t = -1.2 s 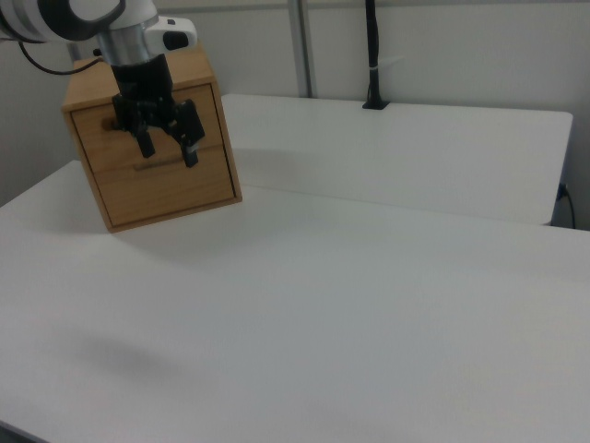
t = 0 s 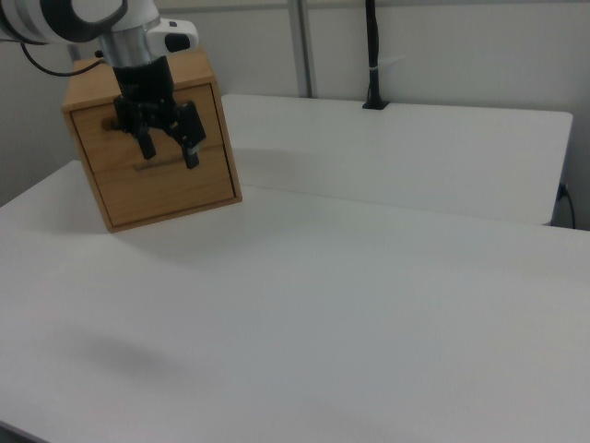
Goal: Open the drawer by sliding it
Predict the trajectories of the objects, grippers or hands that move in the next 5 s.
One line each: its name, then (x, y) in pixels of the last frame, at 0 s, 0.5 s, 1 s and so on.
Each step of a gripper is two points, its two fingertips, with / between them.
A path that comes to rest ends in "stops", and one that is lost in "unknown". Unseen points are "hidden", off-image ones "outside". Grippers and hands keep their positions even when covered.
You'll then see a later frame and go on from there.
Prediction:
wooden drawer with black handle: (147, 126) (147, 126) (147, 126) (147, 126) (147, 126) (147, 126) (147, 126) (147, 127) (148, 131) (149, 144) (150, 156)
gripper: (193, 166)/(154, 158) (194, 167)/(155, 159) (194, 167)/(155, 159) (198, 169)/(160, 158) (180, 147)/(162, 119) (176, 137)/(164, 104) (163, 141)/(152, 109) (159, 134)/(155, 122) (159, 130)/(158, 125) (162, 149)/(161, 145) (168, 174)/(166, 170)

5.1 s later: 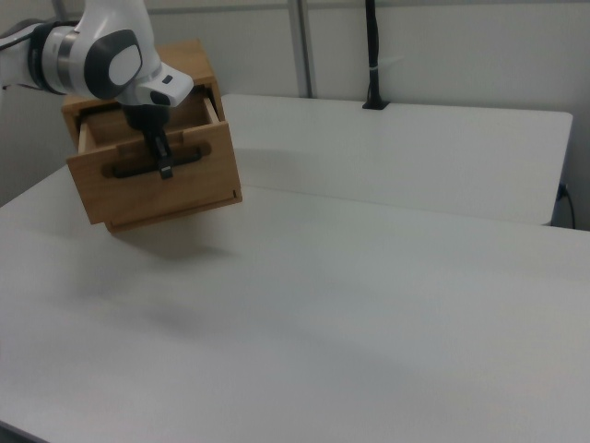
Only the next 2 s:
gripper: (169, 177)/(167, 174) (168, 188)/(167, 185) (176, 200)/(169, 189) (180, 196)/(166, 173) (176, 179)/(161, 156)

